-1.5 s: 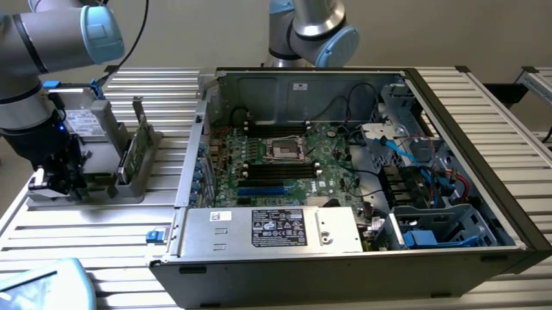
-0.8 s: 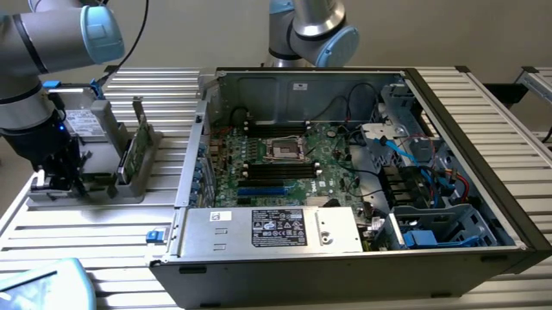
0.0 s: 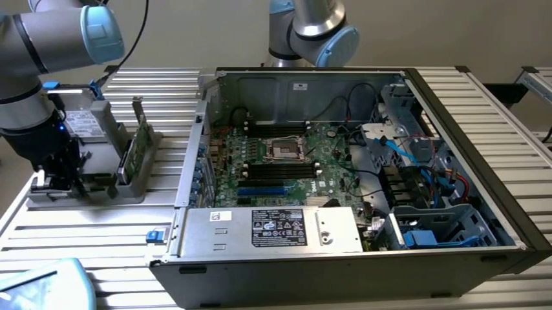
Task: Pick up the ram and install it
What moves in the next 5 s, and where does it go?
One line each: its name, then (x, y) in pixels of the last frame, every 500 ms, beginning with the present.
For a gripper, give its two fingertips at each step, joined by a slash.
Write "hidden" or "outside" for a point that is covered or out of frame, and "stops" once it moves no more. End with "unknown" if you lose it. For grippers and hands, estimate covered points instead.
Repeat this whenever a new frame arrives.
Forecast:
green RAM stick: (69, 189) (69, 188) (68, 188) (68, 187) (67, 187) (66, 186) (65, 185) (63, 183) (60, 180) (59, 174) (58, 168)
gripper: (77, 193)/(77, 194) (77, 193)/(77, 194) (77, 192)/(76, 193) (76, 190)/(75, 192) (75, 189)/(74, 190) (74, 187)/(73, 189) (73, 186)/(72, 188) (72, 184)/(71, 186) (69, 181)/(68, 182) (67, 175)/(66, 177) (64, 168)/(63, 170)

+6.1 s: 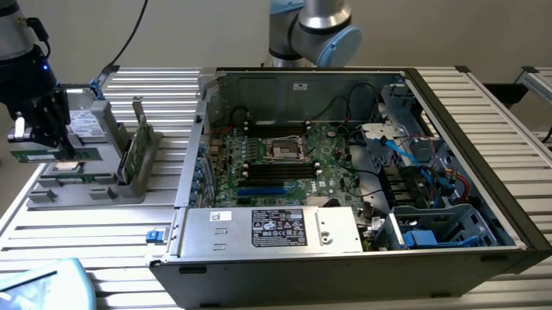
green RAM stick: (56, 155) (60, 150) (65, 144) (71, 140) (79, 137) (89, 133) (98, 130) (103, 124) (106, 120) (110, 117) (115, 116)
gripper: (67, 154)/(66, 156) (71, 149)/(70, 150) (77, 144)/(76, 145) (85, 139)/(84, 141) (93, 136)/(93, 138) (102, 133)/(101, 134) (111, 129)/(110, 131) (117, 124)/(116, 126) (120, 118)/(119, 120) (125, 116)/(124, 118) (130, 116)/(129, 117)

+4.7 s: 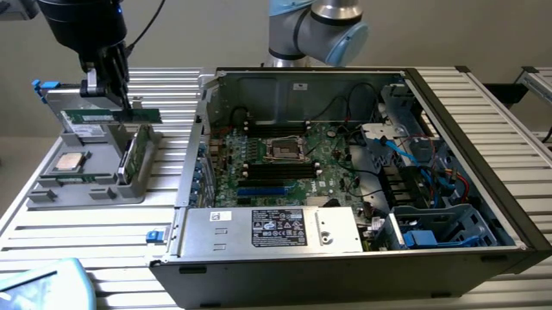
green RAM stick: (112, 116) (118, 115) (123, 114) (128, 113) (137, 112) (147, 111) (164, 110) (180, 109) (196, 107) (211, 107) (226, 108)
gripper: (127, 116)/(126, 118) (132, 115)/(131, 117) (136, 114)/(136, 116) (142, 113)/(142, 115) (151, 112)/(150, 114) (164, 111)/(164, 113) (180, 110)/(179, 112) (196, 109)/(196, 110) (211, 108)/(211, 109) (225, 107)/(226, 109) (238, 108)/(238, 109)

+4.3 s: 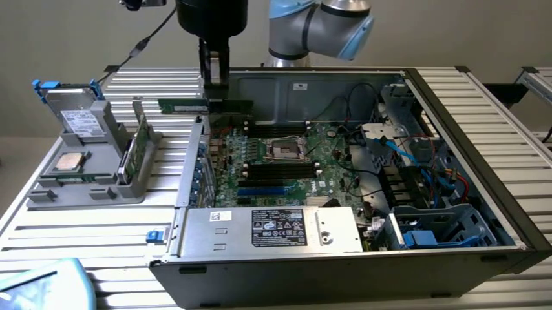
green RAM stick: (205, 107) (220, 107) (234, 108) (245, 109) (252, 112) (258, 115) (264, 118) (269, 121) (275, 125) (280, 127) (285, 130)
gripper: (220, 107)/(220, 109) (233, 107)/(234, 109) (246, 108)/(246, 110) (256, 109)/(256, 111) (264, 111)/(265, 113) (268, 114)/(269, 116) (274, 118)/(274, 120) (279, 121)/(279, 123) (284, 124)/(284, 126) (289, 127)/(289, 129) (294, 130)/(294, 132)

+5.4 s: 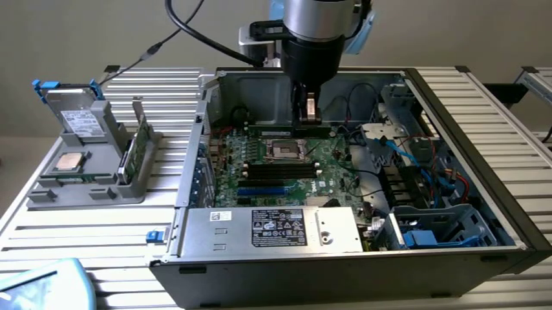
green RAM stick: (289, 132) (290, 134) (290, 135) (292, 137) (291, 141) stops
gripper: (298, 132)/(298, 134) (298, 133)/(298, 135) (298, 135)/(299, 136) (300, 137)/(300, 139) (299, 141)/(299, 142) stops

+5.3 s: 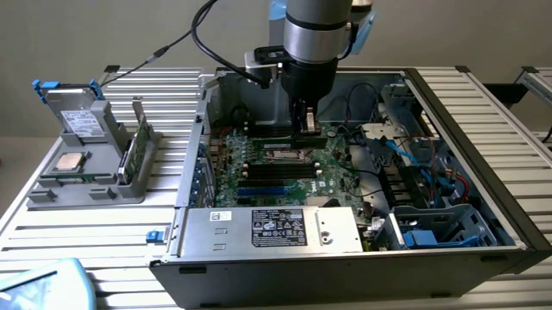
green RAM stick: (289, 144) (288, 146) (287, 148) (286, 151) (284, 154) (284, 156) (283, 160) (282, 163) stops
gripper: (297, 144)/(297, 145) (297, 144)/(297, 145) (295, 147)/(296, 149) (293, 150)/(293, 152) (291, 153)/(292, 155) (291, 156)/(291, 157) (290, 158)/(291, 160) (289, 162)/(290, 163) stops

